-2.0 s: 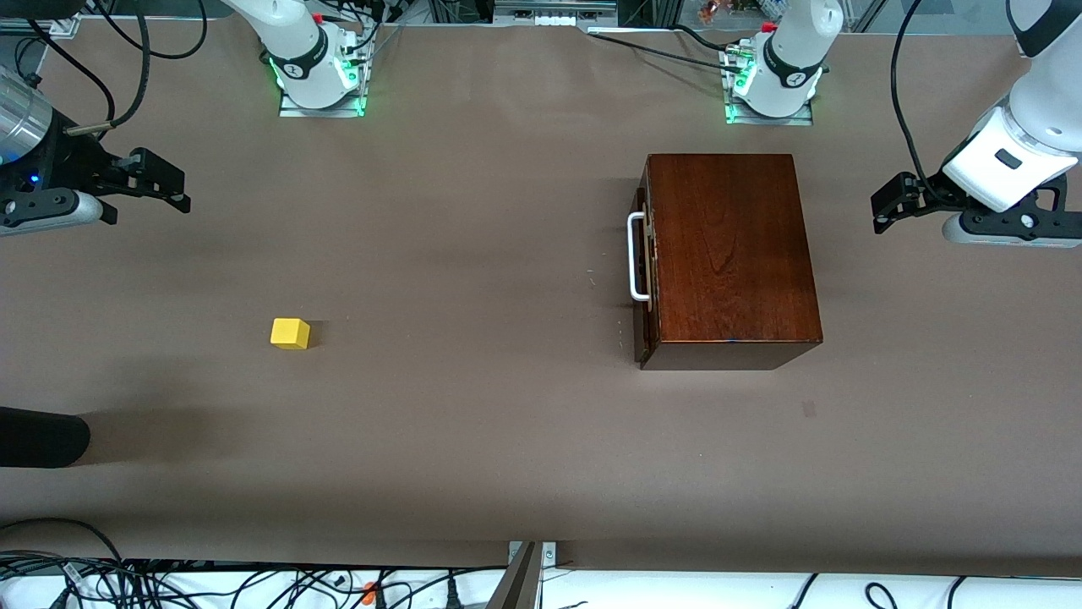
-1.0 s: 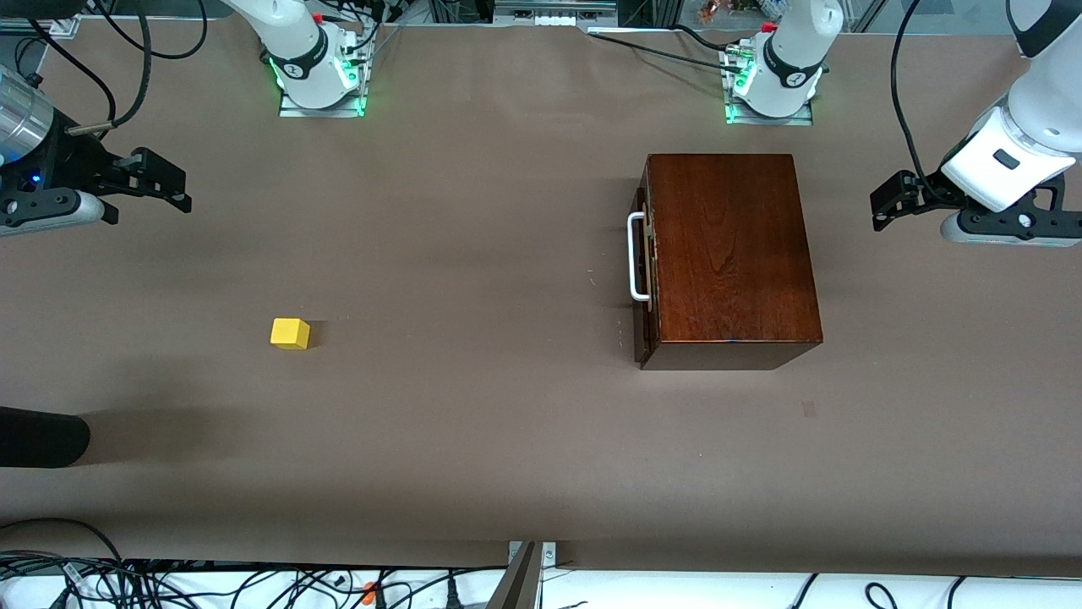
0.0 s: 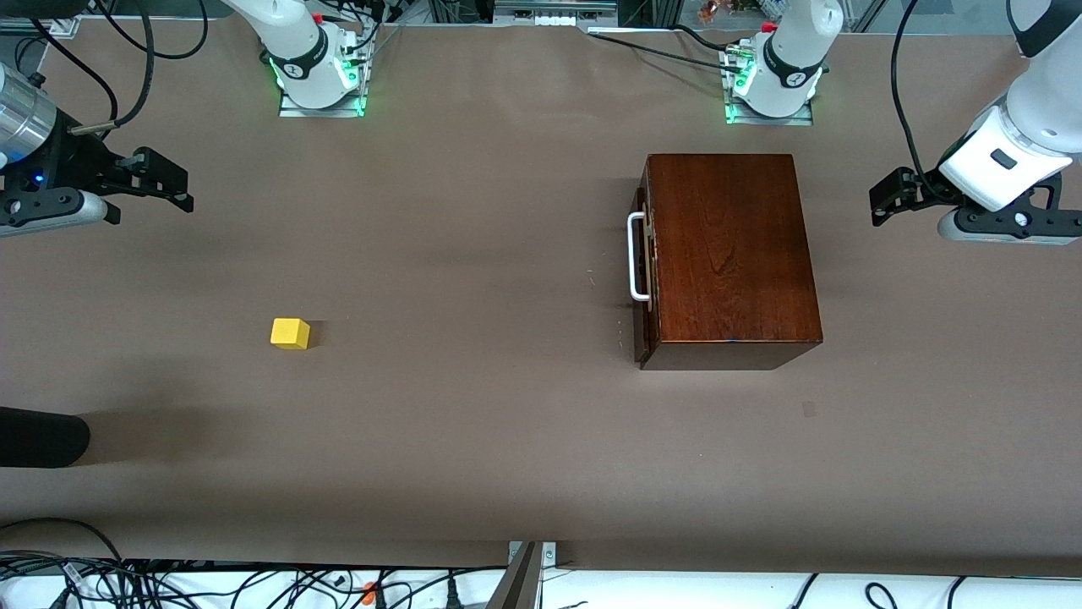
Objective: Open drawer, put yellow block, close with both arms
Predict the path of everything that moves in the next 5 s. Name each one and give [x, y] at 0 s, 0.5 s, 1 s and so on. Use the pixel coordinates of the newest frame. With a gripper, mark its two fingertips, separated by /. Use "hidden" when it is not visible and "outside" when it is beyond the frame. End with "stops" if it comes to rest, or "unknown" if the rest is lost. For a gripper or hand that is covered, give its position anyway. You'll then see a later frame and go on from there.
wooden drawer with white handle: [713, 259] [713, 259] [713, 259] [713, 259] [713, 259] [713, 259] [713, 259] [709, 259] [703, 259] [685, 259] [673, 259]
robot's left gripper: [877, 218]/[946, 222] [852, 204]/[920, 210] [759, 205]/[823, 218] [605, 224]/[662, 229] [571, 220]/[620, 222] [589, 243]/[636, 245] [590, 254]/[635, 254] [587, 258]/[632, 256] [576, 261]/[621, 257] [556, 260]/[602, 256] [545, 259]/[590, 256]
robot's right gripper: [121, 218]/[188, 207] [121, 218]/[188, 207] [121, 218]/[189, 207] [122, 218]/[189, 207] [124, 233]/[190, 223] [154, 262]/[215, 255] [206, 330]/[258, 323] [248, 352]/[294, 348] [260, 341]/[302, 337] [272, 337]/[298, 334] [269, 340]/[295, 337]

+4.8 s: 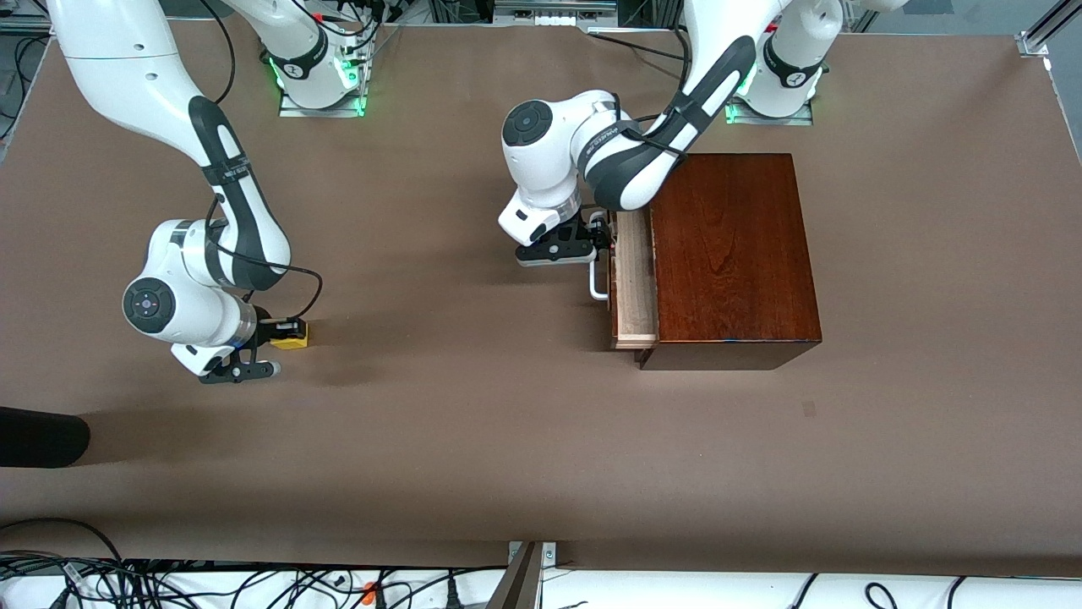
yellow block: [289, 333] [271, 335] [254, 337] [235, 330] [226, 321] [228, 320] [245, 319] [362, 314] [488, 286] [577, 252] [609, 236]
wooden drawer with white handle: [676, 259] [670, 259] [664, 259] [659, 259] stops
robot's left gripper: [548, 259]/[594, 256] [537, 259]/[583, 256] [535, 259]/[580, 256] [530, 258]/[575, 255] [526, 254]/[572, 251] [521, 223]/[567, 219] [575, 208]/[633, 206] [719, 229]/[788, 232] [845, 227]/[914, 237] [863, 234]/[932, 241] [869, 223]/[938, 230]
robot's right gripper: [272, 337]/[298, 335] [259, 346]/[286, 343] [233, 346]/[263, 340] [216, 337]/[248, 329] [204, 326]/[237, 317] [204, 326]/[237, 317] [217, 326]/[249, 315] [326, 323]/[354, 303] [483, 294]/[502, 267] [576, 265]/[587, 238] [612, 244]/[619, 218]

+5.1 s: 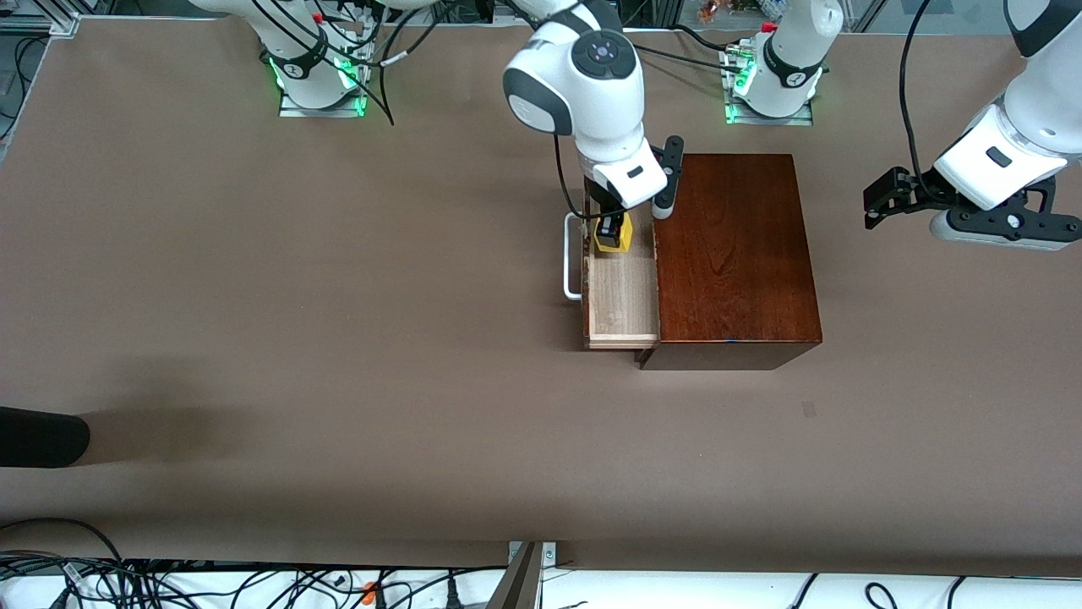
robot's left gripper: [870, 222]/[939, 230] [866, 218]/[934, 227] [862, 216]/[931, 225] [862, 215]/[931, 224] [855, 205]/[923, 218] [781, 180]/[825, 223] [640, 217]/[652, 271] [553, 218]/[545, 266] [560, 225]/[546, 267] stops
robot's right gripper: [613, 245]/[619, 220] [611, 251]/[616, 227] [611, 256]/[615, 232] [602, 274]/[612, 232] [488, 303]/[524, 253] [249, 299]/[311, 257] [160, 233]/[232, 210] [127, 223]/[197, 210] [112, 216]/[183, 204] stops

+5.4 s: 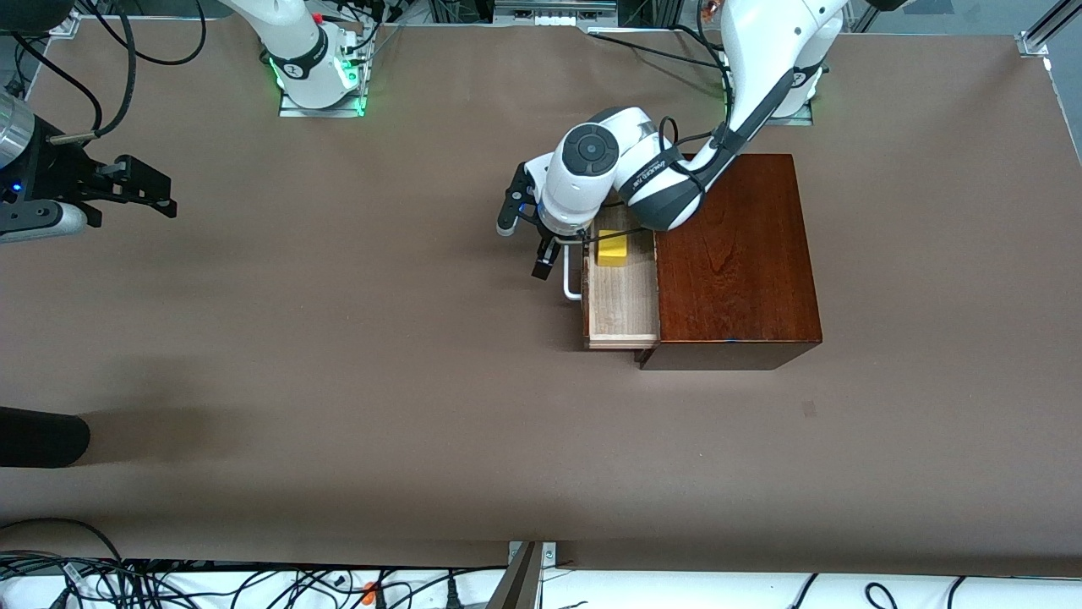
wooden drawer with white handle: [651, 259] [653, 259] [678, 259] [706, 259] stops
robot's left gripper: [554, 230]/[540, 271] [557, 228]/[542, 269] [580, 231]/[568, 274] [613, 244]/[605, 288] [617, 244]/[608, 289] [621, 245]/[612, 290] [632, 220]/[634, 271] [730, 208]/[756, 261] [808, 208]/[854, 253] [877, 204]/[949, 220] [893, 217]/[965, 223]

